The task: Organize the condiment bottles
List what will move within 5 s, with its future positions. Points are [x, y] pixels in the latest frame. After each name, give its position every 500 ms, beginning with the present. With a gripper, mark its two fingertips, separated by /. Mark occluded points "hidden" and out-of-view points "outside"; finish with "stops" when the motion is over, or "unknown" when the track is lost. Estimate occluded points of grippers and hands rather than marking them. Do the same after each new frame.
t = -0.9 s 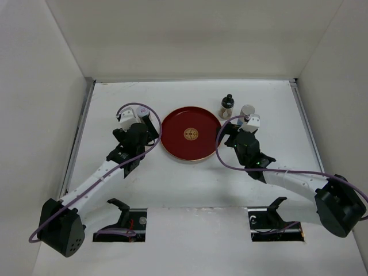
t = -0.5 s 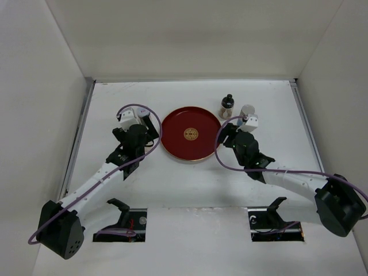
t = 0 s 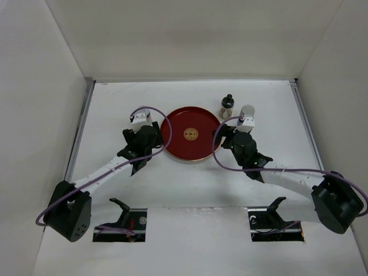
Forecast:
short white-lidded jar: [144, 116] [144, 116] [144, 116] [144, 116] [144, 116] hidden hidden hidden [172, 136] stops
robot's left gripper: [136, 139]/[155, 134] [138, 137]/[150, 134] [156, 111]/[169, 109] [172, 117]/[185, 116] [146, 110]/[165, 104] [135, 116]/[151, 109] [136, 119]/[147, 114] [155, 123]/[168, 121] [165, 130]/[179, 129] [152, 132]/[170, 128] [142, 140]/[158, 133]
robot's right gripper: [213, 131]/[229, 132] [211, 132]/[227, 133] [211, 132]/[227, 133] [213, 129]/[229, 130] [214, 128]/[230, 130] [213, 129]/[229, 131] [213, 130]/[229, 132] [213, 129]/[229, 131] [214, 128]/[231, 130] [217, 121]/[236, 124] [245, 99]/[265, 106]

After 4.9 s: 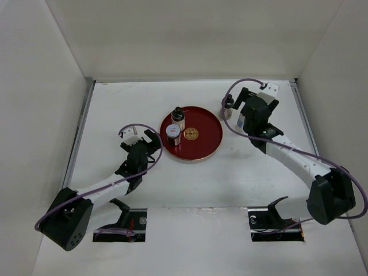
tall white bottle with blue label: [245, 117] [245, 117] hidden [199, 114] stops
black-capped beige spice bottle: [227, 107] [227, 107] [227, 107] [227, 107] [227, 107] [227, 107] [228, 107] [226, 112] [211, 123] [211, 127] [211, 130]
robot's right gripper: [242, 97]/[261, 104] [240, 108]/[257, 112] [228, 102]/[243, 103] [197, 104]/[210, 103] [192, 102]/[210, 100] [222, 93]/[240, 96] [223, 99]/[235, 101] [221, 102]/[234, 103] [207, 118]/[220, 118] [206, 124]/[225, 123] [227, 130]/[246, 134]

